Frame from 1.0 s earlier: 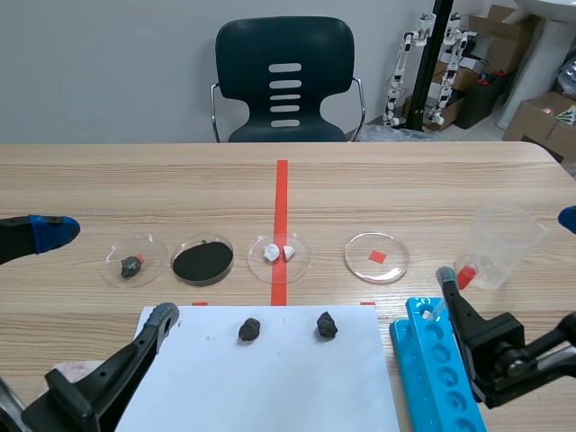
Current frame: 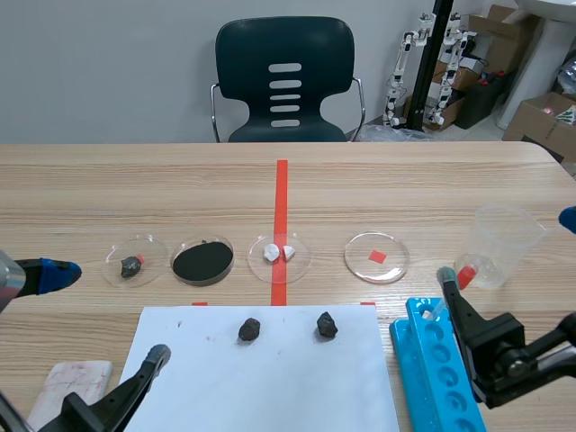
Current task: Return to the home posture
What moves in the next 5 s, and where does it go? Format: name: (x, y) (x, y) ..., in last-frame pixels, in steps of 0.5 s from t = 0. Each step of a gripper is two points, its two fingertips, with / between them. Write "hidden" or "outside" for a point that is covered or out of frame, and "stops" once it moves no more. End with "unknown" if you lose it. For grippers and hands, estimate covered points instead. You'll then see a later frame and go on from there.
left gripper: (164, 351)/(77, 272) (166, 316)/(73, 236) (168, 282)/(68, 201) (152, 287)/(53, 199) (145, 289)/(47, 199) (145, 288)/(47, 198) (145, 287)/(47, 197) (145, 284)/(45, 193) stops

